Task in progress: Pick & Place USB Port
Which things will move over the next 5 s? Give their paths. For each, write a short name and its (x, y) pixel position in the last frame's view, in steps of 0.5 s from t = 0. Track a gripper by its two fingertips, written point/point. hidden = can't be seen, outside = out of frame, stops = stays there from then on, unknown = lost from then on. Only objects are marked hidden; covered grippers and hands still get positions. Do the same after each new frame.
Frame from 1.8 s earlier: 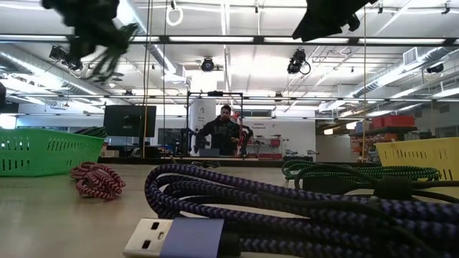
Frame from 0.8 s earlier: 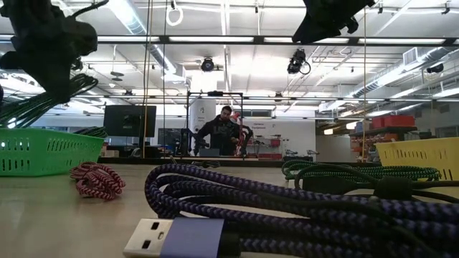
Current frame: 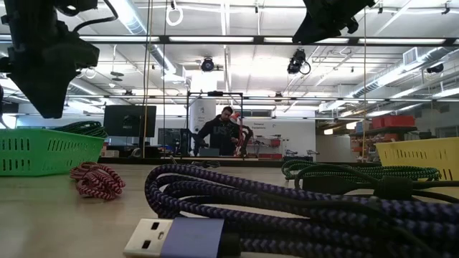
black USB cable: (205, 165) (205, 165) (205, 165) (205, 165) (205, 165) (205, 165) (205, 165) (209, 139) (217, 73) (228, 20) (239, 17)
robot's left gripper: (49, 117)/(58, 117) (103, 86)/(108, 87) (157, 76)/(160, 77) (204, 121)/(203, 125) (214, 141)/(211, 146) (209, 158)/(205, 162) (205, 164)/(203, 165) (208, 146)/(208, 146) (217, 47)/(217, 47) (230, 5)/(230, 5) outside
robot's right gripper: (294, 41)/(302, 43) (284, 47)/(292, 50) (244, 77)/(251, 82) (235, 54)/(240, 63) (234, 35)/(238, 46) (234, 31)/(239, 42) (233, 26)/(237, 38) (235, 32)/(240, 43) (238, 42)/(244, 50) (241, 31)/(248, 39) (239, 13)/(245, 23)

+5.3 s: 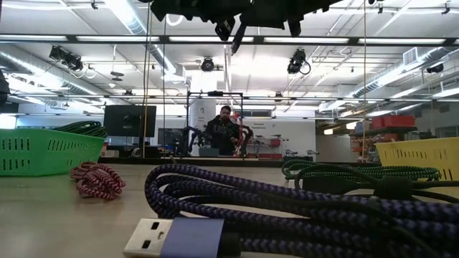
black USB cable: (242, 20) (278, 25) (374, 56) (436, 90) (445, 95) (443, 98) hidden hidden hidden hidden hidden
robot's left gripper: (248, 2)/(248, 2) (223, 21)/(222, 19) (192, 51)/(191, 49) (183, 57)/(183, 57) (184, 63)/(183, 62) (185, 60)/(185, 60) (185, 60)/(185, 60) (191, 54)/(191, 53) stops
robot's right gripper: (242, 20)/(243, 21) (274, 23)/(274, 24) (371, 69)/(372, 70) (444, 98)/(445, 98) outside (450, 115)/(451, 115) (450, 126)/outside (383, 88)/(394, 96) (334, 118)/(343, 123) (330, 160)/(340, 160) (328, 172)/(337, 171)

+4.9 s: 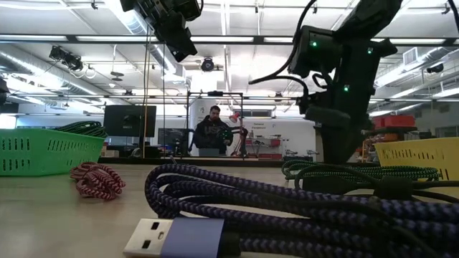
thin black USB cable: (174, 165) (174, 165) (174, 165) (174, 165) (174, 165) (174, 165) (174, 165) (174, 165) (174, 165) (174, 165) (185, 156)
robot's left gripper: (194, 53)/(194, 52) (194, 53)/(194, 52) (194, 53)/(193, 53) (193, 54)/(193, 53) (193, 54)/(193, 54) (193, 54)/(193, 53) (181, 71)/(180, 71) (180, 129)/(176, 129) (193, 148)/(175, 154) (191, 167)/(174, 172) (185, 171)/(184, 171)
robot's right gripper: (327, 170)/(336, 169) (333, 170)/(333, 170) (345, 104)/(346, 104) (423, 90)/(423, 90) (447, 114)/(447, 114) (444, 121)/(451, 119) (393, 98)/(403, 98) (357, 86)/(366, 88) (345, 79)/(352, 83) (339, 76)/(347, 80) (337, 74)/(344, 79)

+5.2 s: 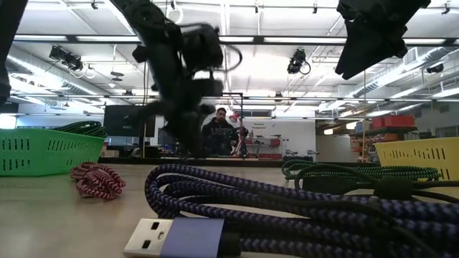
thin black USB cable: (191, 150) (210, 90) (220, 57) (224, 42) (228, 26) (230, 21) (230, 19) (284, 39) (352, 65) (407, 94) (431, 124)
robot's left gripper: (198, 156)/(197, 156) (221, 81)/(221, 80) (221, 47)/(220, 46) (231, 29)/(231, 28) (233, 20)/(233, 19) (234, 17)/(234, 17) (235, 20)/(234, 17) (235, 23)/(234, 19) (234, 36)/(233, 32) (233, 48)/(232, 44) (232, 53)/(232, 49)
robot's right gripper: (337, 74)/(344, 78) (328, 68)/(335, 72) (287, 41)/(293, 48) (248, 10)/(252, 21) (234, 1)/(239, 13) outside/(236, 11) (229, 8)/(229, 9) (246, 15)/(247, 17) (324, 61)/(325, 62) (391, 89)/(392, 90) (419, 122)/(420, 123)

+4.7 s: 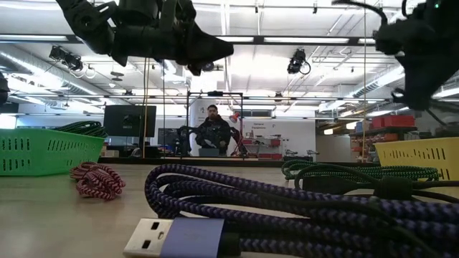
thin black USB cable: (423, 109) (434, 129) hidden hidden hidden hidden hidden hidden hidden hidden hidden
green braided cable: (360, 173) (360, 173) (360, 173) (360, 173) (360, 173) (358, 169) (320, 116) (277, 24) (257, 7) (244, 6) (218, 18)
robot's left gripper: (233, 51)/(232, 48) (232, 53)/(232, 49) (232, 53)/(232, 50) (232, 55)/(232, 52) (232, 58)/(231, 55) (232, 58)/(231, 55) (233, 55)/(232, 51) (234, 20)/(233, 15) (235, 1)/outside outside outside
robot's right gripper: (408, 107)/(410, 108) (419, 132)/(424, 133) (397, 120)/(412, 124) (358, 109)/(365, 120) (351, 157)/(357, 163) (354, 182)/(357, 183) (311, 120)/(311, 120) (273, 22)/(273, 23) outside (237, 1)/(237, 2) (232, 6)/(233, 7)

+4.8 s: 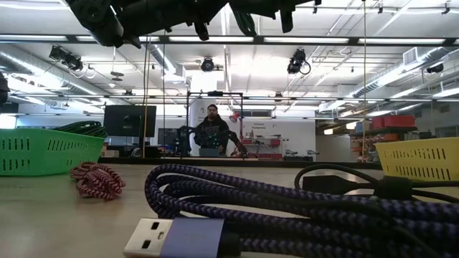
green braided cable: (240, 7) (192, 30) (143, 52) (95, 75) (53, 97) (54, 116) (65, 129) stops
robot's left gripper: outside outside (188, 43)/(188, 41) (109, 70)/(109, 69) (78, 91)/(79, 90) (71, 109)/(72, 108) (67, 113)/(75, 111) (55, 89)/(38, 77) outside outside outside
robot's right gripper: (233, 5)/(233, 6) (235, 1)/(239, 10) (268, 32)/(274, 39) (272, 36)/(277, 41) stops

